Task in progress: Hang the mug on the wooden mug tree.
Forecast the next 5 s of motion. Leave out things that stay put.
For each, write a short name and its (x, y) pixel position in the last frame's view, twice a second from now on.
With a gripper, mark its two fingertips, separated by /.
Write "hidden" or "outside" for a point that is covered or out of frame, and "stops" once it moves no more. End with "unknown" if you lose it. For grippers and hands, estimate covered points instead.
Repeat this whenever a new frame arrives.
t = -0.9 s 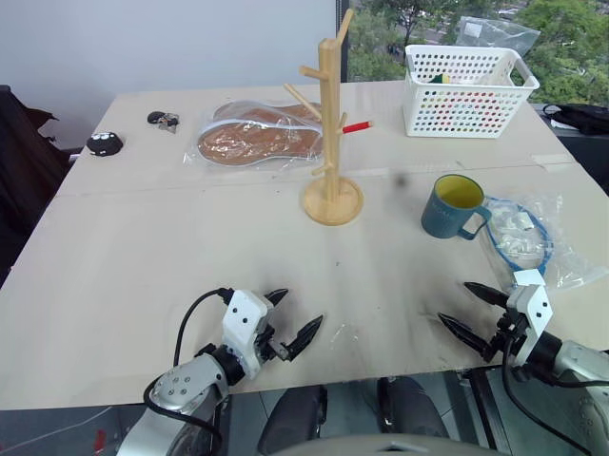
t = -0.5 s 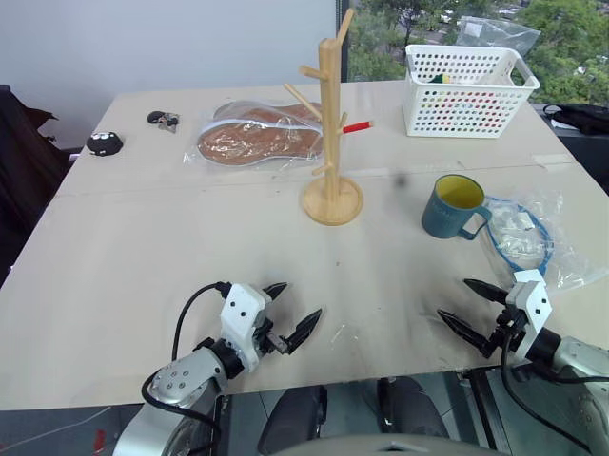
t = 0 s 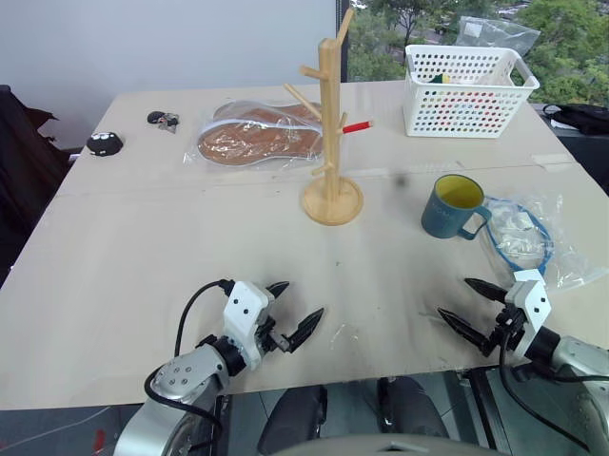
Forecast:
teal mug with yellow interior: (455, 206) (455, 206) (455, 206) (455, 206) (455, 206) (455, 206) (455, 206) (455, 206) (453, 205) (456, 219) (429, 176)
clear plastic bag with blue cable: (533, 240) (533, 240) (529, 237) (532, 234) (551, 234) (554, 235) stops
left gripper: (289, 282)/(324, 308) (317, 265)/(346, 302) (349, 245)/(372, 296) (372, 241)/(392, 300) (382, 237)/(405, 298) (377, 232)/(401, 289) (371, 227)/(397, 280) (369, 227)/(395, 280) (368, 225)/(395, 279) (364, 222)/(393, 274) (300, 186)/(348, 214)
right gripper: (464, 278)/(438, 308) (500, 254)/(464, 279) (510, 248)/(488, 261) (523, 247)/(513, 254) (565, 246)/(560, 252) (528, 242)/(518, 246) (490, 237)/(476, 241) (478, 224)/(463, 230) (472, 218)/(461, 223) (471, 224)/(461, 231) (443, 152)/(438, 160)

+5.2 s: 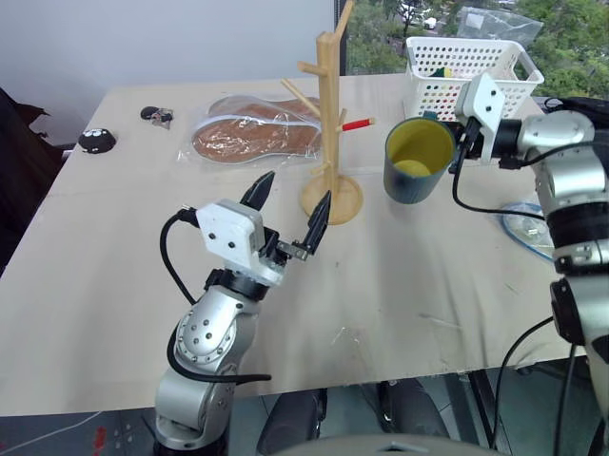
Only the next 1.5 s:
teal mug with yellow interior: (419, 159) (388, 144) (366, 152) (352, 162)
left gripper: (274, 171)/(330, 190) (269, 181)/(327, 199) (274, 192)/(328, 210) (279, 230)/(324, 250)
right gripper: (432, 123)/(429, 132) (396, 104)/(393, 113) (401, 80)/(390, 110) (443, 94)/(422, 136)

